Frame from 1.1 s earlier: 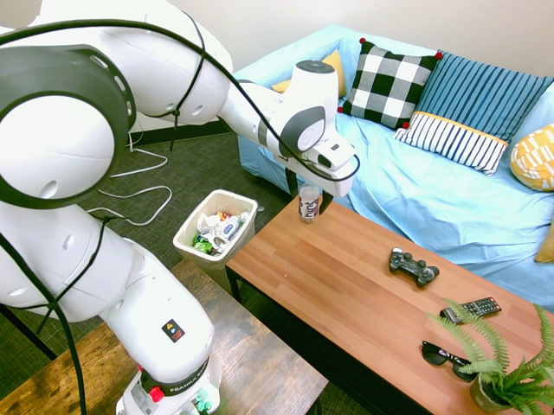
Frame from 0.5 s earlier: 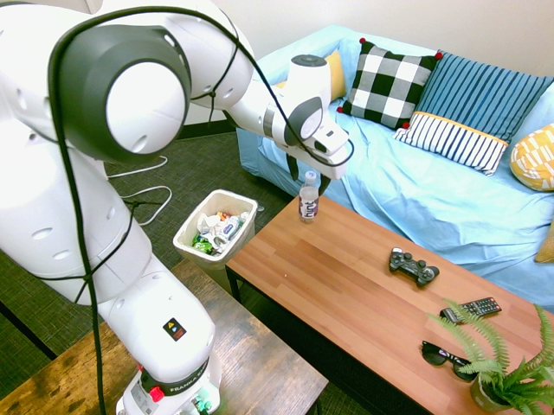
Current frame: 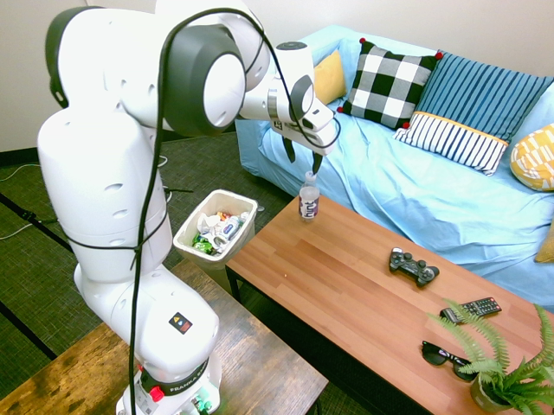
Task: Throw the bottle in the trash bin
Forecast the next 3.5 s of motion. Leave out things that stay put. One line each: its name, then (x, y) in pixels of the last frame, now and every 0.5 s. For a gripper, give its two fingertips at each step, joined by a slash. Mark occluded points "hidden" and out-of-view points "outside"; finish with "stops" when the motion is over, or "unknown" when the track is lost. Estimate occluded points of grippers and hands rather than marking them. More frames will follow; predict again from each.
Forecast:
clear plastic bottle with purple label: (309, 199) (309, 199) (309, 199) (309, 197) (309, 194) (308, 191) (243, 171) (220, 184)
gripper: (317, 172)/(296, 161) (322, 178)/(304, 167) (324, 188)/(307, 177) (324, 189)/(307, 178) (321, 187)/(308, 179) (314, 177)/(308, 173) (250, 154)/(243, 151) (218, 171)/(212, 168)

